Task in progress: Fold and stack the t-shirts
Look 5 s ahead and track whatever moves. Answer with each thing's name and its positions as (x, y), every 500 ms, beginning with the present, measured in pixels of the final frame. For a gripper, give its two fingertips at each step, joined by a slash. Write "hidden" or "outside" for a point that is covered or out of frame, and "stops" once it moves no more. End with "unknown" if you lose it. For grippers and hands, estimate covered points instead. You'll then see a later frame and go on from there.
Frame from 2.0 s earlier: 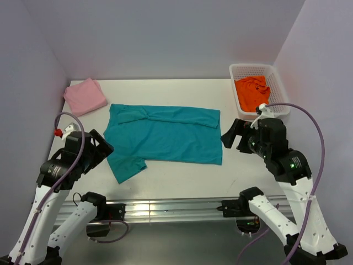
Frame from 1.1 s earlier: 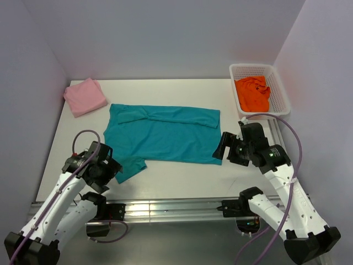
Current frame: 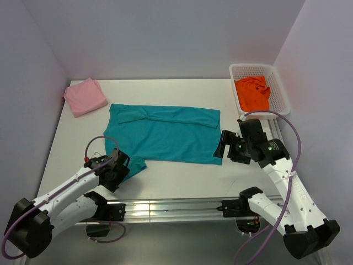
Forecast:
teal t-shirt: (160, 136) (160, 136) (160, 136) (160, 137) (159, 137) (160, 137) (160, 134) (163, 140) (171, 148) (167, 150) (167, 130)
robot's left gripper: (117, 186)/(126, 175) (121, 178)/(122, 176) (121, 171)/(121, 171) (118, 172)/(118, 172) (118, 172)/(118, 172) (117, 172)/(117, 172) (108, 136)/(108, 136) (71, 102)/(71, 102) (87, 74)/(87, 74) (120, 98)/(120, 98) (112, 88)/(124, 78)
robot's right gripper: (214, 155)/(231, 159) (215, 155)/(232, 159) (214, 170)/(229, 179) (211, 163)/(224, 171) (213, 160)/(222, 166) (217, 161)/(217, 161) (223, 127)/(223, 127) (253, 113)/(253, 113) (258, 86)/(258, 86) (216, 107)/(216, 107) (205, 88)/(219, 95)

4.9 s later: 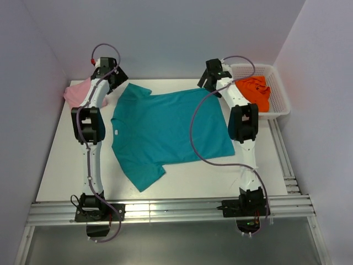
robot's left gripper: (113, 90)/(125, 80) (112, 97)/(127, 85) (126, 170)/(142, 159) (133, 193)/(149, 183) (135, 194)/(148, 184) (135, 190)/(148, 180) (138, 185)/(150, 175) (134, 189)/(147, 180) (137, 185)/(143, 181) (140, 181)/(141, 180) (129, 183)/(130, 182)
robot's right gripper: (203, 87)/(216, 94) (222, 78)/(238, 89) (225, 126)/(242, 136) (229, 133)/(247, 143) (231, 140)/(250, 149) (231, 142)/(250, 150) (231, 143)/(250, 152) (231, 143)/(250, 152) (232, 144)/(251, 153) (227, 149)/(245, 159) (218, 159)/(234, 169)

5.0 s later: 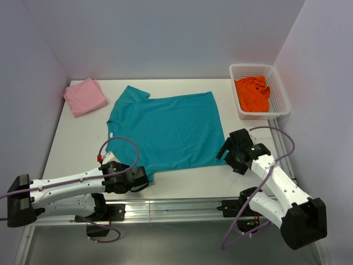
robot's left gripper: (129, 183)/(130, 182) (127, 184)/(128, 183) (125, 185)/(126, 184) (124, 186)/(124, 186) (129, 174)/(130, 174) (128, 154)/(129, 154) (125, 141)/(125, 140) (118, 123)/(133, 114) (110, 123)/(125, 112) (109, 139)/(124, 129) (106, 140)/(120, 128)
robot's right gripper: (218, 159)/(233, 169) (218, 163)/(230, 171) (222, 162)/(222, 162) (226, 168)/(226, 168) (227, 163)/(227, 163) (225, 147)/(225, 147) (224, 136)/(224, 136) (212, 121)/(227, 128) (224, 116)/(236, 124) (214, 137)/(214, 137) (218, 152)/(218, 152)

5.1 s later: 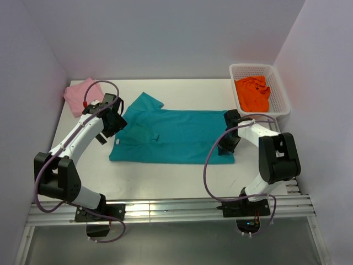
robot's left gripper: (106, 141)/(120, 129) (121, 100)/(137, 90) (134, 96)/(145, 88) (135, 93)/(144, 85) (144, 97)/(152, 91) (148, 100)/(151, 98) (148, 100)/(148, 100) (146, 101)/(146, 101) (143, 99)/(143, 99) (142, 99)/(142, 99) (137, 98)/(137, 98)
robot's right gripper: (220, 154)/(220, 154) (213, 116)/(224, 123) (213, 120)/(224, 126) (210, 114)/(221, 120) (210, 116)/(220, 122) (212, 118)/(223, 123) (214, 104)/(223, 110) (218, 104)/(226, 110) (220, 107)/(227, 111) stops

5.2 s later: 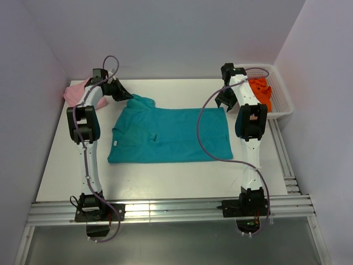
teal t-shirt: (168, 134) (167, 133) (167, 133) (167, 133) (168, 133) (169, 134) (169, 133) (167, 133) (166, 133) (166, 139) (167, 143)
robot's left gripper: (133, 97)/(133, 97) (133, 96)/(133, 96) (136, 95)/(136, 95) (138, 96)/(138, 96) (137, 96)/(137, 96) (137, 100)/(137, 100) (133, 97)/(133, 97) (130, 94)/(130, 94) (126, 92)/(126, 92) (125, 112)/(125, 112) (120, 125)/(120, 125)
robot's right gripper: (220, 108)/(228, 112) (220, 107)/(228, 112) (216, 104)/(221, 107) (214, 104)/(222, 109) (220, 109)/(223, 110) (223, 110)/(223, 110) (221, 111)/(221, 111) (218, 105)/(218, 105) (219, 112)/(219, 112) (221, 122)/(221, 122) (221, 137)/(221, 137)

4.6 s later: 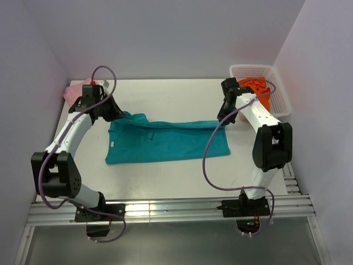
teal t-shirt: (167, 141) (167, 143) (167, 145) (167, 145) (167, 145) (167, 145) (167, 145) (167, 145) (165, 145) (156, 143) (146, 147)
robot's left gripper: (125, 115)/(125, 115) (120, 130)/(120, 130) (103, 144)/(119, 137) (117, 130)/(128, 126) (130, 137)/(133, 136) (132, 151)/(132, 151) (127, 153)/(131, 151) (126, 143)/(126, 143) (130, 135)/(130, 135) (148, 107)/(148, 107) (151, 87)/(164, 79)
robot's right gripper: (222, 125)/(222, 125) (221, 139)/(221, 139) (218, 141)/(230, 147) (213, 123)/(225, 128) (215, 127)/(225, 130) (217, 140)/(226, 144) (217, 142)/(223, 145) (207, 121)/(207, 121) (206, 149)/(206, 149) (171, 171)/(171, 171) (150, 157)/(150, 157)

